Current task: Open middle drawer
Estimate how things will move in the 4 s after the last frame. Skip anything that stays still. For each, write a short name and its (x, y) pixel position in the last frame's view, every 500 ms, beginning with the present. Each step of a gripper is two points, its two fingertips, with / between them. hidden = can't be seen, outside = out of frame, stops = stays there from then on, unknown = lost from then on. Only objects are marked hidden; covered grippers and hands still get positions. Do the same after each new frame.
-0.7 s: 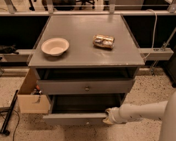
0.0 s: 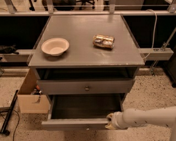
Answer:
robot gripper: (107, 117)/(105, 126) (107, 117)/(106, 127) (107, 118)/(106, 128) (107, 118)/(106, 129) (108, 118)/(106, 128) (109, 120)/(108, 131) stops

